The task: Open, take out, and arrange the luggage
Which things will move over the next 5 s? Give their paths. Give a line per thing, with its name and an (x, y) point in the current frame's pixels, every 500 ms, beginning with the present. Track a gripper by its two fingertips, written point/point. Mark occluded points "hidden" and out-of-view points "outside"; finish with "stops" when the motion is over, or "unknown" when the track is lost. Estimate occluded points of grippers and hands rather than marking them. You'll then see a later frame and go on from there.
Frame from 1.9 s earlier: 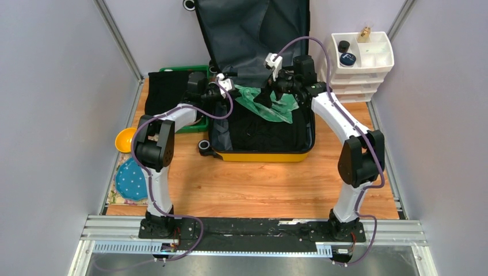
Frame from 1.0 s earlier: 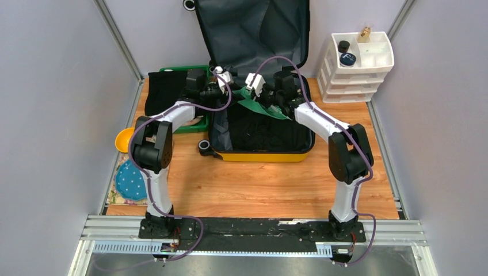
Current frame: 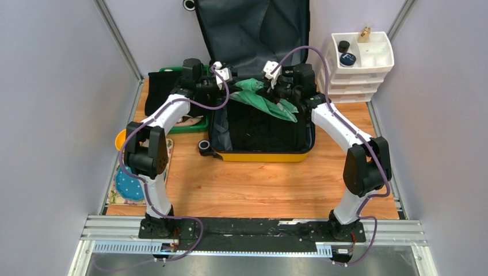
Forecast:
green tie-dye garment: (264, 100) (228, 97) (193, 107) (180, 109) (175, 106) (177, 98) (179, 95) stops
robot's left gripper: (243, 88)/(243, 89) (211, 74)/(211, 74) (176, 85)/(176, 85) (165, 92)/(165, 92) (167, 76)/(167, 76) (180, 70)/(180, 70) (175, 53)/(184, 66) (180, 58)/(192, 70) (198, 93)/(206, 101) (203, 98)/(209, 106) (207, 97)/(213, 106)
robot's right gripper: (256, 91)/(257, 90) (252, 79)/(265, 58) (255, 74)/(270, 53) (254, 76)/(268, 54) (255, 76)/(270, 55) (258, 77)/(273, 58) (262, 78)/(278, 61) (268, 115)/(278, 105) (255, 144)/(261, 132) (259, 124)/(259, 124) (272, 99)/(272, 99)

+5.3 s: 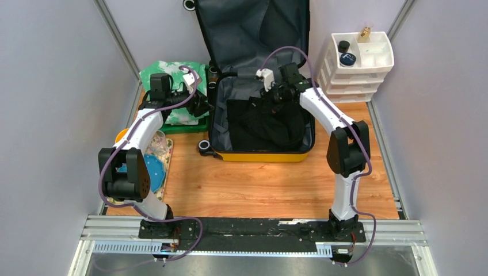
black drawstring shorts: (266, 124) (266, 125) (266, 125) (265, 125) (260, 124) (255, 124) (252, 123) (249, 122) (257, 123) (264, 124) (264, 124)
robot's left gripper: (209, 99)/(214, 108) (212, 102)/(217, 110) (218, 106)/(222, 115) (222, 108)/(226, 118) (236, 117)/(243, 121) (243, 119)/(250, 124) (247, 117)/(253, 117) (243, 122)/(255, 124) (228, 116)/(240, 119) (233, 109)/(244, 118) (248, 132)/(248, 132)
robot's right gripper: (260, 112)/(261, 111) (279, 104)/(293, 98) (288, 119)/(303, 114) (285, 115)/(285, 115) (252, 110)/(252, 110) (248, 115)/(248, 115) (239, 108)/(239, 108) (234, 111)/(234, 111) (272, 99)/(272, 99) (285, 106)/(297, 102) (286, 110)/(301, 106)

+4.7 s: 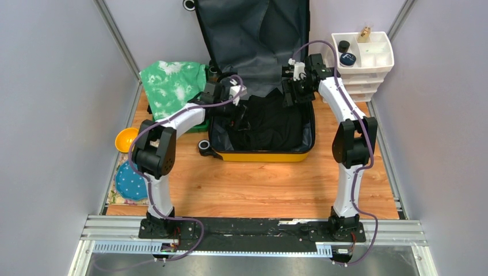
black drawstring shorts: (264, 124) (264, 124) (262, 124) (262, 124) (261, 124) (260, 124) (253, 122) (249, 122) (247, 121) (246, 117) (233, 93)
robot's left gripper: (241, 119)/(250, 127) (250, 118)/(250, 118) (243, 103)/(243, 103) (234, 116)/(234, 116) (231, 117)/(231, 117) (231, 116)/(231, 117) (219, 96)/(228, 100) (241, 116)/(249, 125) (250, 103)/(253, 118) (256, 107)/(256, 107) (237, 80)/(237, 81)
robot's right gripper: (284, 107)/(298, 103) (286, 107)/(300, 103) (278, 113)/(290, 106) (285, 117)/(299, 115) (277, 117)/(292, 116) (273, 123)/(281, 123) (263, 110)/(263, 110) (249, 108)/(249, 108) (250, 106)/(250, 106) (248, 101)/(248, 101) (275, 47)/(286, 44)

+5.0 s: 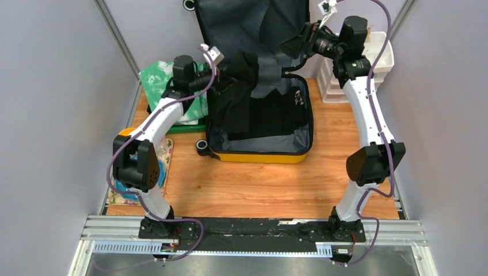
black drawstring shorts: (233, 93) (190, 74) (182, 81) (172, 79) (169, 79) (172, 81) stops
robot's left gripper: (236, 80)/(236, 80) (192, 57)/(193, 57) (176, 67)/(177, 67) (172, 66)/(172, 66) (163, 57)/(163, 57) (168, 72)/(180, 74) (157, 55)/(172, 57) (173, 69)/(173, 69) (165, 72)/(177, 71) (144, 60)/(159, 59) (148, 65)/(162, 64)
robot's right gripper: (275, 47)/(286, 43) (274, 54)/(286, 51) (275, 58)/(288, 56) (273, 61)/(287, 59) (272, 66)/(285, 64) (270, 67)/(284, 65) (270, 68)/(283, 66) (273, 80)/(287, 76) (251, 114)/(262, 102) (230, 137)/(239, 124) (233, 137)/(236, 131)

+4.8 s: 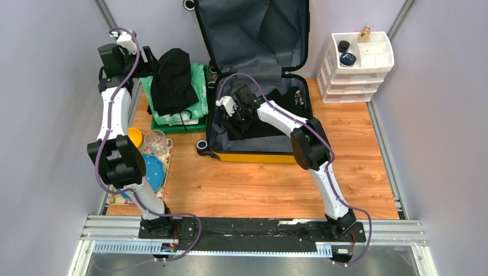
black printed shirt: (266, 115) (266, 114) (268, 112) (279, 110) (283, 110) (282, 111) (283, 111) (281, 111) (272, 111) (259, 111) (256, 112)
robot's left gripper: (147, 65)/(162, 64) (148, 65)/(163, 64) (149, 64)/(163, 63) (150, 64)/(165, 63) (151, 65)/(165, 64) (152, 69)/(166, 68) (152, 69)/(166, 68) (152, 69)/(166, 68) (152, 69)/(166, 68) (152, 69)/(166, 68) (163, 70)/(176, 71)
robot's right gripper: (232, 138)/(240, 127) (231, 129)/(231, 129) (235, 114)/(236, 114) (282, 103)/(282, 103) (295, 114)/(306, 110) (258, 103)/(268, 96) (258, 115)/(264, 111) (259, 112)/(259, 112) (248, 111)/(248, 111) (234, 113)/(240, 109) (245, 103)/(257, 96)

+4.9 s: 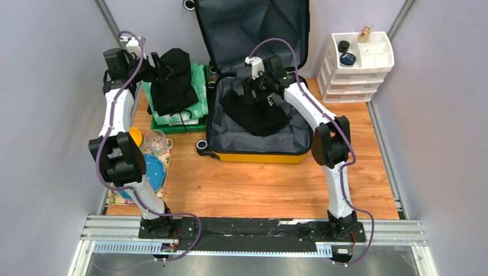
black printed shirt: (256, 112) (256, 112) (257, 112) (267, 109) (271, 108) (272, 108) (271, 110) (265, 108) (237, 93) (199, 73) (180, 73)
robot's left gripper: (159, 69)/(173, 70) (178, 72)/(191, 77) (196, 80)/(206, 87) (204, 87)/(215, 93) (243, 107)/(254, 107) (252, 112)/(261, 107) (257, 114)/(266, 109) (259, 109)/(259, 109) (229, 90)/(230, 91) (192, 69)/(194, 69) (160, 67)/(161, 67)
robot's right gripper: (244, 102)/(255, 95) (251, 113)/(254, 111) (259, 104)/(259, 104) (280, 97)/(280, 97) (283, 108)/(283, 108) (279, 110)/(279, 110) (275, 110)/(275, 110) (268, 111)/(284, 106) (286, 94)/(304, 91) (284, 94)/(302, 90) (283, 93)/(300, 89)

